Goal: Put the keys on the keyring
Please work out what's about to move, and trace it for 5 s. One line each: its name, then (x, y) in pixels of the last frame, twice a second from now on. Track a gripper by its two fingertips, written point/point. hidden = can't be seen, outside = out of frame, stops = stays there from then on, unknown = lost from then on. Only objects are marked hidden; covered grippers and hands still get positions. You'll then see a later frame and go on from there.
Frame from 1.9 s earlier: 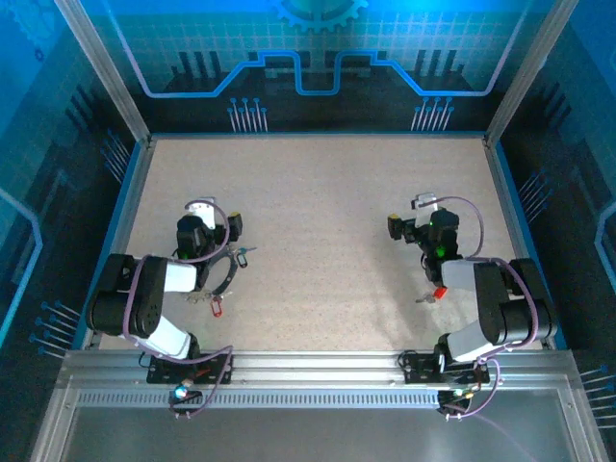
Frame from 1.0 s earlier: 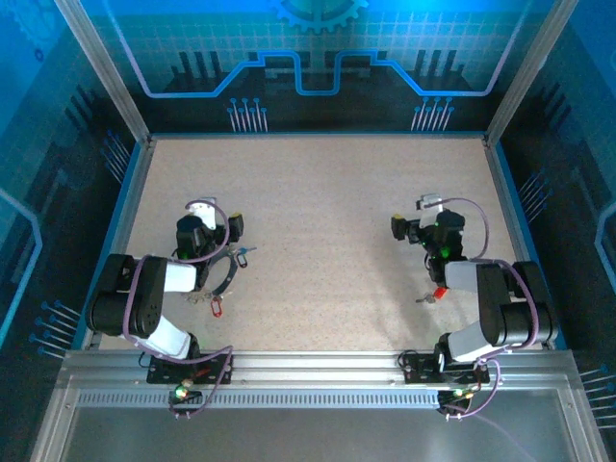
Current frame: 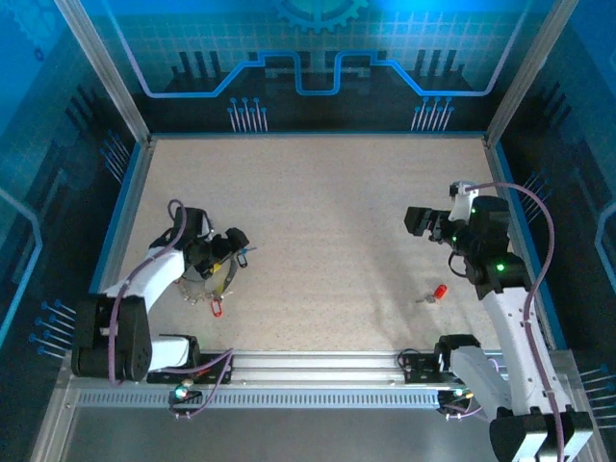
large metal keyring with tagged keys: (210, 272) (220, 272) (271, 273) (306, 277) stops
robot's left gripper: (220, 264)/(244, 245) (230, 265)/(258, 251) (304, 278)/(331, 277) (348, 305)/(371, 314) (249, 224)/(274, 218) (239, 240)/(265, 232) (237, 244)/(263, 237) stops
robot's right gripper: (412, 210)/(445, 213) (416, 216)/(449, 222) (420, 214)/(453, 224) (414, 218)/(441, 230) (344, 232)/(353, 235) (310, 250)/(316, 250) stops

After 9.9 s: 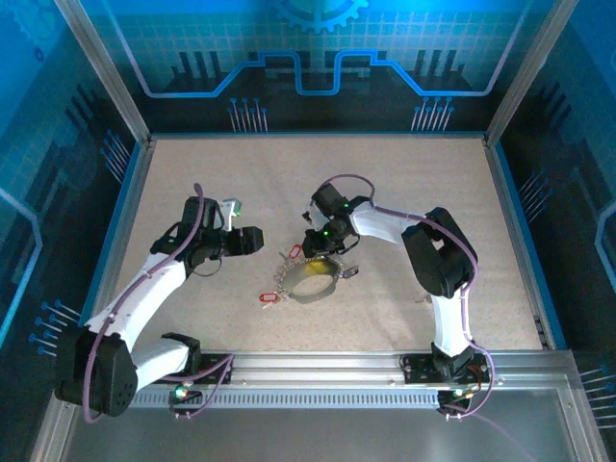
large metal keyring with tagged keys: (309, 278) (309, 278) (309, 278) (309, 277) (307, 278) (304, 279) (302, 280) (300, 280) (300, 281) (309, 284) (323, 286)
robot's left gripper: (243, 240)/(262, 238) (243, 239)/(262, 238) (244, 240)/(263, 239) (245, 240)/(263, 239) (247, 240)/(265, 240) (248, 240)/(265, 240) (248, 240)/(265, 240) (248, 240)/(266, 240) (248, 240)/(266, 240) (263, 241)/(279, 243) (292, 243)/(309, 262)
robot's right gripper: (306, 256)/(310, 256) (306, 256)/(311, 256) (306, 253)/(310, 252) (304, 254)/(309, 253) (304, 260)/(308, 260) (300, 260)/(303, 260) (294, 260)/(299, 260) (293, 258)/(297, 258) (295, 259)/(296, 259) (307, 258)/(307, 258) (334, 265)/(334, 265)

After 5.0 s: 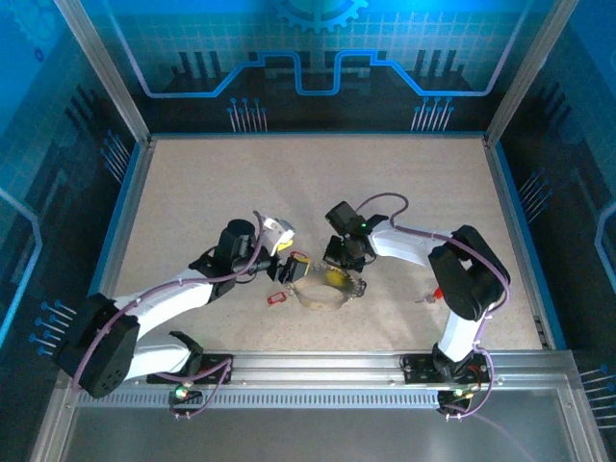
robot's left gripper: (292, 243)/(309, 262) (288, 237)/(306, 257) (271, 242)/(294, 259) (265, 241)/(292, 256) (260, 240)/(289, 252) (261, 240)/(290, 252) (262, 238)/(291, 250) (259, 240)/(288, 252) (281, 267)/(299, 263) (307, 295)/(323, 293) (281, 294)/(299, 294)
robot's right gripper: (334, 265)/(334, 265) (344, 257)/(351, 261) (349, 241)/(353, 242) (346, 237)/(353, 231) (342, 263)/(339, 252) (342, 267)/(336, 259) (340, 256)/(335, 249) (339, 262)/(332, 253) (342, 269)/(336, 258) (357, 238)/(359, 223) (363, 223)/(369, 206)

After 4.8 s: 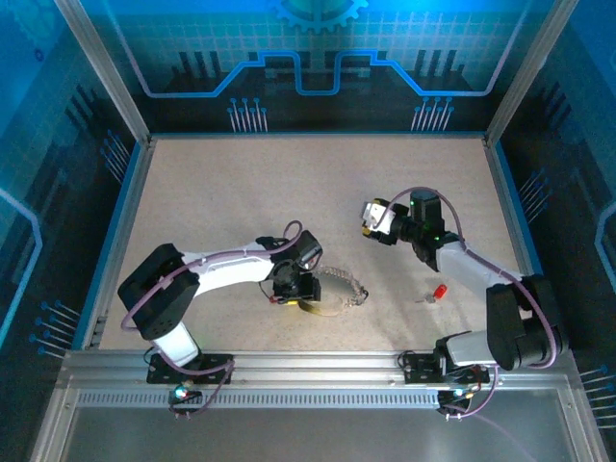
large metal keyring with tagged keys: (324, 291) (324, 291) (324, 291) (323, 290) (322, 290) (322, 290) (322, 290) (322, 290) (322, 289) (321, 287) (323, 277)
robot's left gripper: (296, 302)/(313, 300) (266, 276)/(283, 278) (283, 276)/(304, 283) (263, 284)/(285, 290) (253, 284)/(275, 284) (256, 286)/(275, 284) (256, 289)/(274, 288) (256, 290)/(274, 288) (256, 290)/(274, 288) (258, 281)/(275, 280) (279, 252)/(292, 264)
robot's right gripper: (363, 224)/(369, 207) (363, 223)/(369, 204) (350, 245)/(350, 229) (336, 271)/(331, 261) (332, 266)/(326, 259) (331, 268)/(325, 262) (327, 268)/(323, 264) (328, 271)/(323, 266) (328, 270)/(325, 267) (327, 268)/(326, 268) (324, 256)/(324, 256)

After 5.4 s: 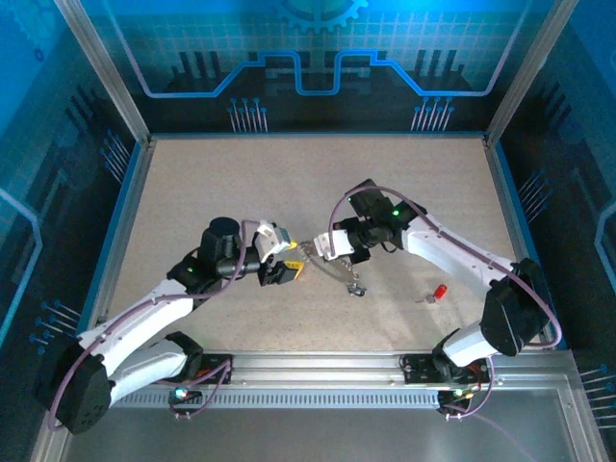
robot's left gripper: (296, 245)/(303, 264) (319, 242)/(323, 259) (331, 250)/(332, 264) (331, 255)/(332, 263) (329, 258)/(329, 259) (328, 255)/(328, 256) (332, 253)/(332, 253) (332, 253)/(332, 254) (332, 253)/(332, 253) (330, 249)/(330, 257) (330, 251)/(331, 262)
robot's right gripper: (330, 253)/(330, 253) (338, 249)/(338, 249) (339, 258)/(339, 258) (335, 259)/(335, 259) (333, 258)/(333, 255) (344, 260)/(343, 250) (341, 259)/(341, 249) (339, 254)/(339, 247) (336, 253)/(336, 253) stops

